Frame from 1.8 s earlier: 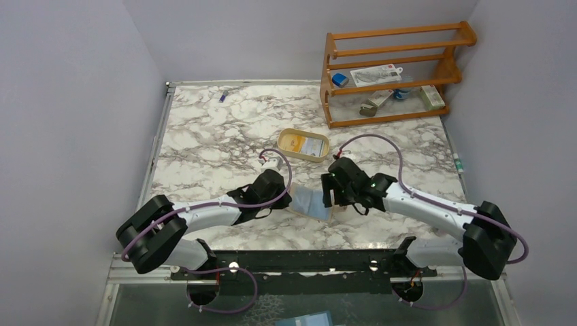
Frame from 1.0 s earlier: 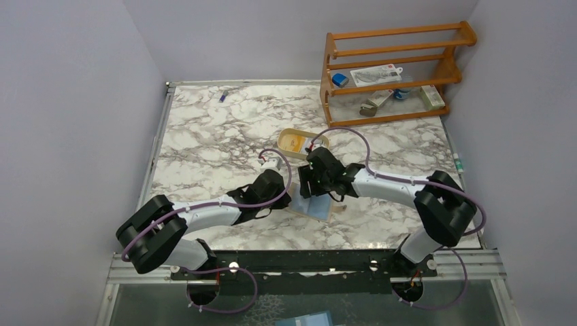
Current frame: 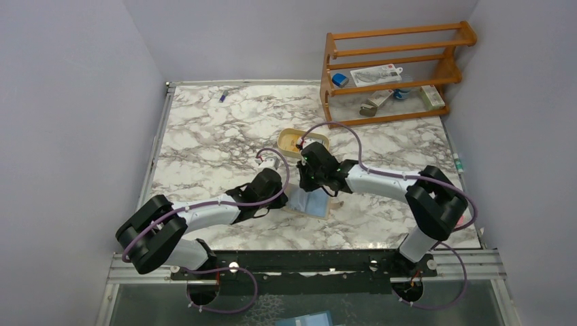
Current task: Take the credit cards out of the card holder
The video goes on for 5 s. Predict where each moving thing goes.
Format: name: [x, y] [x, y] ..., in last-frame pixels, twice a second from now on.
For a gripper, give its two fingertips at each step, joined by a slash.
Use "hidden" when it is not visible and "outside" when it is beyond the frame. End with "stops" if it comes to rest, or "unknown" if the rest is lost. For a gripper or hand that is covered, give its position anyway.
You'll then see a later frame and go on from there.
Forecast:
robot's right gripper: [301, 185]/[302, 184] [312, 194]/[312, 194] [314, 205]/[326, 200] [322, 197]/[336, 193] [299, 200]/[311, 199] [301, 207]/[309, 210] [295, 203]/[303, 207] [292, 199]/[300, 203] [299, 197]/[309, 203] [294, 195]/[303, 200] [287, 190]/[294, 195]

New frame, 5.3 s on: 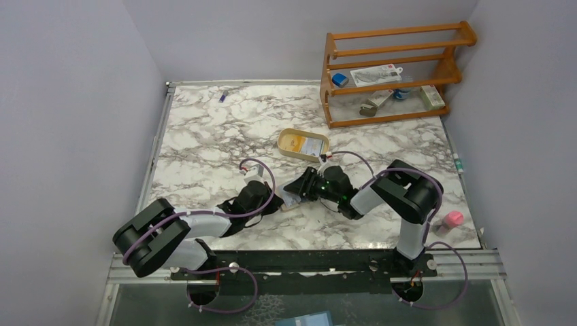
beige card holder with blue sleeves: [298, 192] [301, 200] [303, 206] stops
grey credit card: [294, 194] [298, 201] [303, 206] [305, 207] [306, 207] [307, 207] [319, 208] [322, 186] [318, 151] [316, 141] [315, 143]
robot's right gripper: [284, 189]/[289, 192] [283, 203]/[288, 204] [292, 217]/[296, 219] [302, 218]/[305, 220] [302, 217]/[304, 218] [305, 218]/[305, 218] [318, 221]/[318, 221] [320, 200]/[320, 200] [316, 144]/[316, 144] [315, 148]/[315, 148] [314, 153]/[314, 153]

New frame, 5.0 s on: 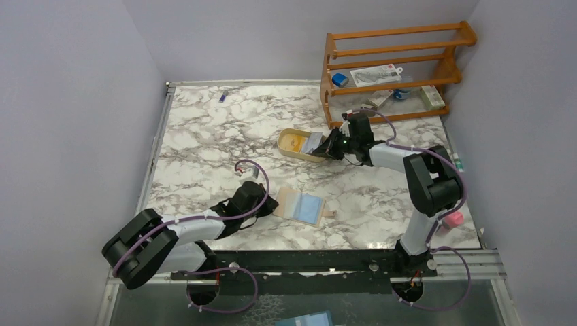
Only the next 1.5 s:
robot's left gripper: [277, 203]/[277, 203] [276, 203]/[276, 203] [273, 203]/[275, 203] [261, 197]/[276, 194]
robot's right gripper: [314, 153]/[314, 153] [310, 151]/[317, 156] [309, 124]/[318, 128] [321, 141]/[336, 142]

